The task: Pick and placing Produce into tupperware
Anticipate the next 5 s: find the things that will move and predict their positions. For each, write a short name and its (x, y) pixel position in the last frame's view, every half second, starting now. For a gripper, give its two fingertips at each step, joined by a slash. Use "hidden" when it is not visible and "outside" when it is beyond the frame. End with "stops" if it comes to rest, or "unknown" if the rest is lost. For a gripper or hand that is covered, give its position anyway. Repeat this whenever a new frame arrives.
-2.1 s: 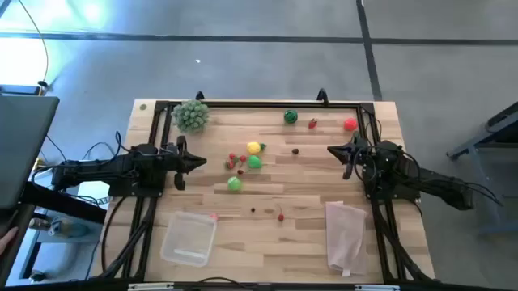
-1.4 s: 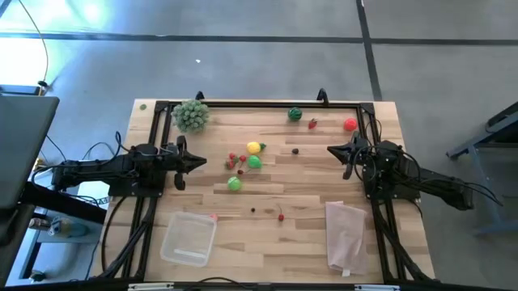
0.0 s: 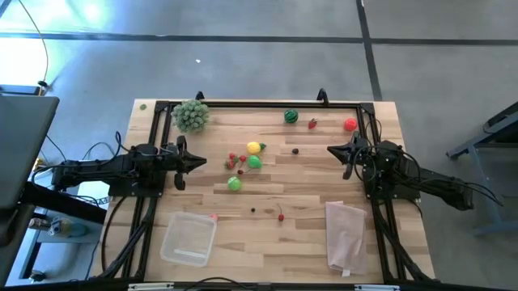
robot's left gripper: (207, 161)/(207, 162) (207, 161)/(207, 162) (207, 161)/(207, 162) (207, 162)/(207, 163) (207, 162)/(207, 162) (196, 173)/(195, 174) (156, 164)/(155, 165) (179, 177)/(179, 177) (180, 207)/(180, 208) (177, 224)/(176, 225) (194, 229)/(194, 229)
robot's right gripper: (327, 148)/(327, 148) (327, 148)/(327, 148) (327, 148)/(327, 148) (328, 147)/(328, 146) (332, 136)/(332, 136) (331, 139)/(331, 139) (330, 139)/(330, 139) stops

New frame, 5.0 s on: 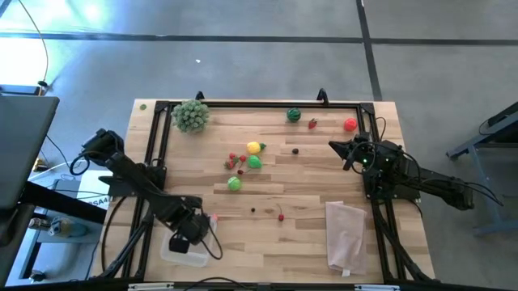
clear plastic tupperware: (189, 238) (194, 234) (200, 229) (210, 226) (224, 226) (234, 221) (245, 210) (256, 199) (260, 195) (259, 200) (257, 207)
small pink toy peach: (214, 217) hidden hidden hidden hidden (224, 199) (224, 199) (224, 199) (224, 199) (224, 199) hidden
small dark berry: (253, 210) (253, 210) (253, 210) (253, 210) hidden hidden hidden hidden hidden (265, 179) (265, 179)
robot's left gripper: (194, 229)/(194, 229) (214, 223)/(214, 224) (227, 213)/(227, 214) (231, 219)/(231, 220) (248, 222)/(248, 223) (257, 214)/(256, 215) (268, 203)/(268, 204) (275, 185)/(275, 186) (269, 193)/(268, 193) (256, 221)/(256, 222) (252, 226)/(252, 227)

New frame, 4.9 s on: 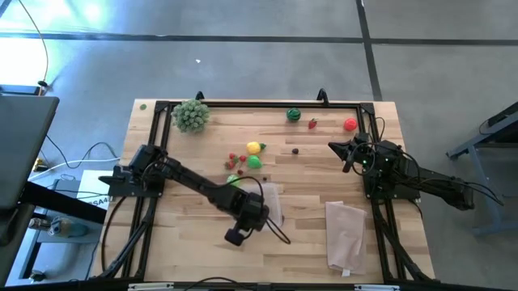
robot's left gripper: (253, 226)/(252, 227) (245, 226)/(245, 227) (249, 221)/(249, 222) (244, 182)/(243, 183) (206, 128)/(207, 129) (199, 152)/(199, 153) (197, 162)/(197, 163) (196, 158)/(196, 159) (197, 163)/(197, 164) (196, 172)/(196, 173) (198, 169)/(198, 170)
robot's right gripper: (328, 144)/(328, 144) (328, 145)/(328, 145) (328, 145)/(328, 145) (328, 145)/(328, 145) (327, 146)/(327, 146) (329, 144)/(329, 144) (330, 155)/(330, 155) (331, 151)/(331, 150) (331, 152)/(331, 152) (329, 151)/(329, 151) (328, 133)/(328, 133)

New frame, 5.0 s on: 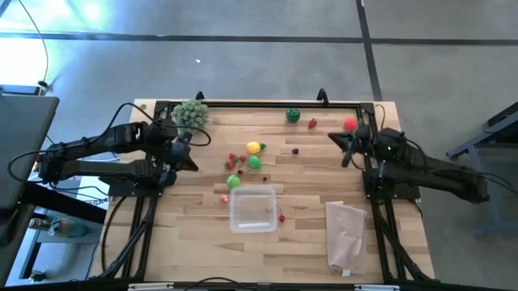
robot's right gripper: (328, 133)/(328, 133) (337, 110)/(337, 110) (338, 111)/(339, 111) (341, 116)/(342, 116) (352, 117)/(352, 117) (351, 129)/(352, 129) (347, 132)/(347, 132) (349, 125)/(349, 125) (348, 126)/(351, 127) (344, 121)/(354, 128) (342, 120)/(354, 129)

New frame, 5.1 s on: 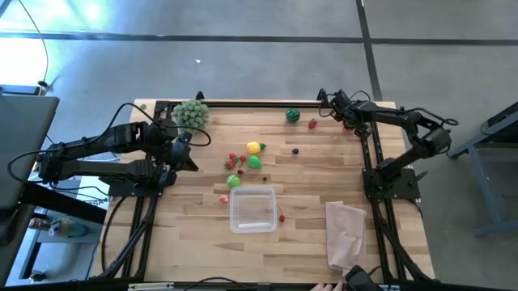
red toy apple: (350, 124) (350, 124) (350, 124) (349, 124) (347, 124) hidden (316, 141) (315, 141) (311, 141) (305, 140) (292, 138)
robot's right gripper: (342, 120)/(354, 129) (342, 122)/(354, 132) (343, 122)/(354, 131) (344, 123)/(352, 131) (341, 125)/(350, 131) (328, 131)/(339, 132) (314, 144)/(324, 139) (313, 146)/(322, 140) (311, 144)/(320, 138) (297, 148)/(304, 141) (285, 141)/(291, 133)

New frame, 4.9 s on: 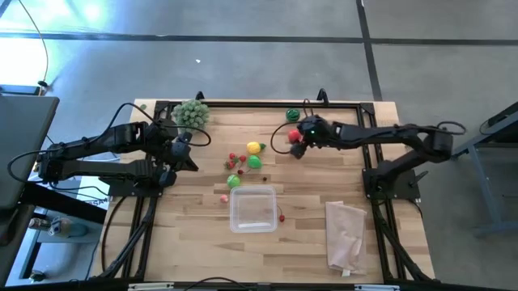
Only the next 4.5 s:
red toy apple: (295, 136) (279, 149) (264, 175) (259, 202) (265, 206) (267, 205) (266, 205) hidden hidden (265, 203)
robot's right gripper: (289, 141)/(296, 133) (276, 157)/(279, 145) (261, 183)/(262, 169) (260, 213)/(259, 200) (267, 213)/(268, 201) (266, 212)/(267, 200) (265, 211)/(266, 196) (258, 210)/(259, 194) (264, 184)/(267, 168) (285, 132)/(296, 121)

